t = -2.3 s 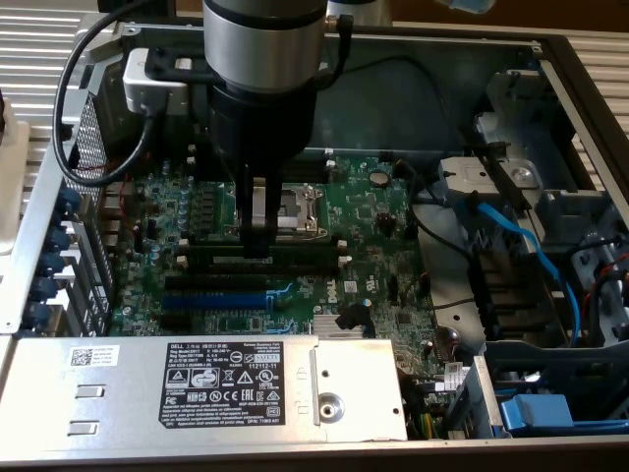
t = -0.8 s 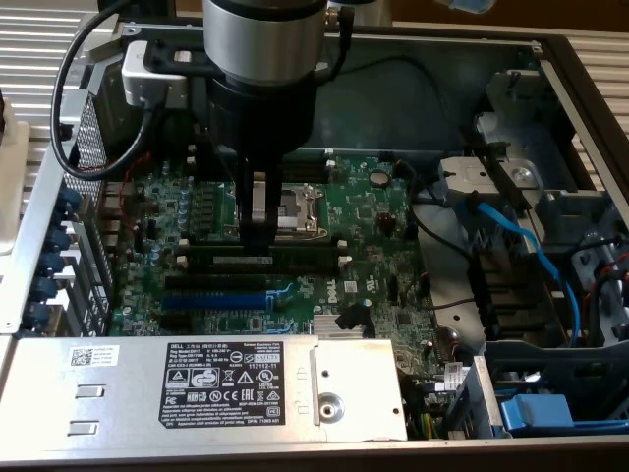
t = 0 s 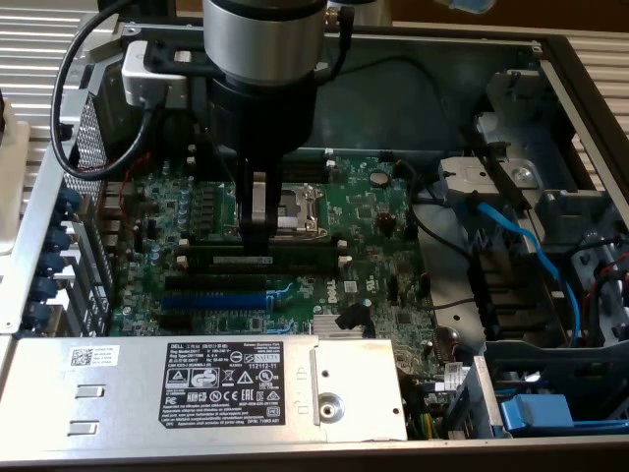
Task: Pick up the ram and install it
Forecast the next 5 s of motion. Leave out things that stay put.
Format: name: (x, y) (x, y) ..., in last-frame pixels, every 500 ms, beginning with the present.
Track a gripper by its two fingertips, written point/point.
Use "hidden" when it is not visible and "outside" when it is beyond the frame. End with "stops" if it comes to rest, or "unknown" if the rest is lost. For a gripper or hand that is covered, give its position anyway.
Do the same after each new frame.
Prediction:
gripper: (256, 248)/(256, 262) (256, 255)/(256, 255) (256, 255)/(256, 255) (256, 255)/(256, 255) (260, 254)/(260, 254) (261, 254)/(261, 254) (266, 254)/(266, 254) (267, 254)/(267, 254) (271, 254)/(271, 254) stops

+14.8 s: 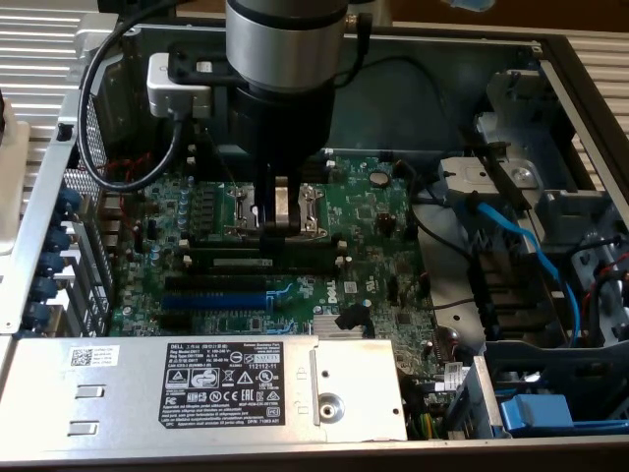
gripper: (271, 260)/(271, 260) (271, 259)/(271, 259) (271, 253)/(271, 254) (272, 241)/(272, 241) stops

